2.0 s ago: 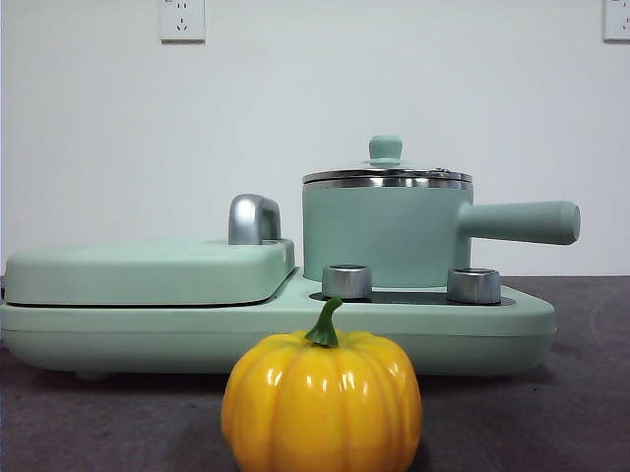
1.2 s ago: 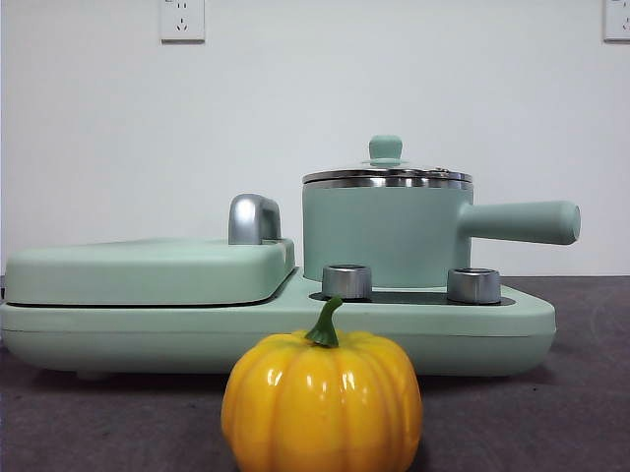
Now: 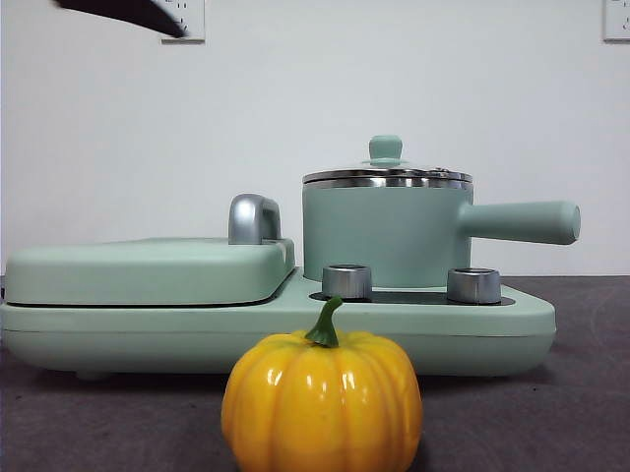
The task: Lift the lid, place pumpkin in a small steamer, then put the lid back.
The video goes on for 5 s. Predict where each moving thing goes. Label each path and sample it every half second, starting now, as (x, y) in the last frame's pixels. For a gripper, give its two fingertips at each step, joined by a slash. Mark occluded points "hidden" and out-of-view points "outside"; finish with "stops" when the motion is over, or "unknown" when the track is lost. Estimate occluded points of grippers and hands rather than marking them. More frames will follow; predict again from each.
glass lid with green knob: (388, 167) (388, 167) (388, 167) (388, 167) (389, 167) (386, 155) (365, 119) (263, 90) (185, 101) (159, 102) (159, 103)
left gripper: (184, 36)/(236, 0) (311, 90)/(377, 41) (352, 134)/(417, 114) (366, 157)/(420, 145) (377, 156)/(410, 150) (377, 141)/(403, 136) (356, 98)/(383, 93) (256, 66)/(285, 62) (178, 78)/(207, 76) (150, 78)/(181, 79) (149, 78)/(180, 79)
right gripper: outside outside outside outside outside outside outside (531, 19)/(603, 82) (338, 164)/(460, 237) (245, 345)/(393, 344) (237, 444)/(392, 405)

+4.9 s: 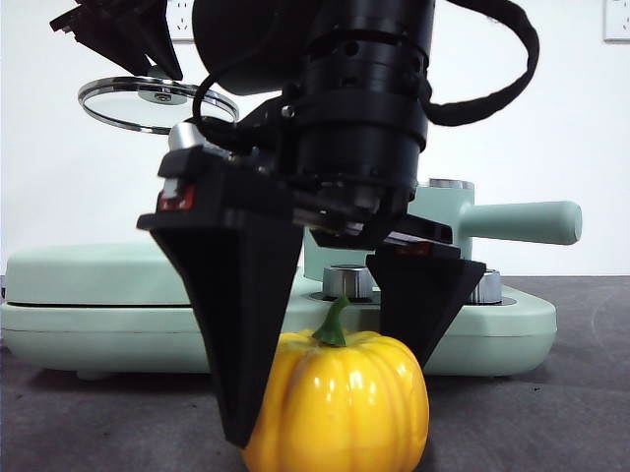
glass lid with green knob: (159, 103) (159, 103) (159, 104) (159, 104) (163, 102) (163, 101) (163, 101) (173, 100) (243, 92) (359, 117) (384, 153)
yellow toy pumpkin: (331, 401) (321, 355) (333, 147) (373, 156) (377, 212) hidden hidden hidden hidden hidden hidden
left gripper: (149, 78)/(180, 79) (149, 78)/(180, 79) (149, 79)/(180, 80) (149, 78)/(182, 79) (153, 77)/(184, 77) (153, 76)/(185, 76) (154, 76)/(185, 76) (163, 75)/(194, 74) (233, 67)/(262, 63) (347, 96)/(375, 89) (374, 142)/(399, 135)
right gripper: (237, 444)/(396, 405) (239, 388)/(379, 358) (271, 149)/(386, 162) (333, 160)/(409, 168) (343, 219)/(417, 223) (339, 235)/(414, 238) (332, 236)/(419, 239) (359, 83)/(442, 105) outside outside outside

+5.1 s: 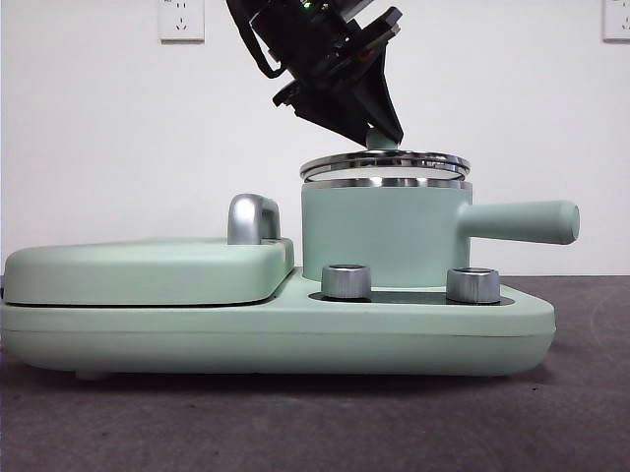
left gripper: (375, 148)/(401, 142) (377, 152)/(403, 147) (370, 142)/(404, 131) (344, 109)/(402, 76) outside outside outside outside outside outside outside

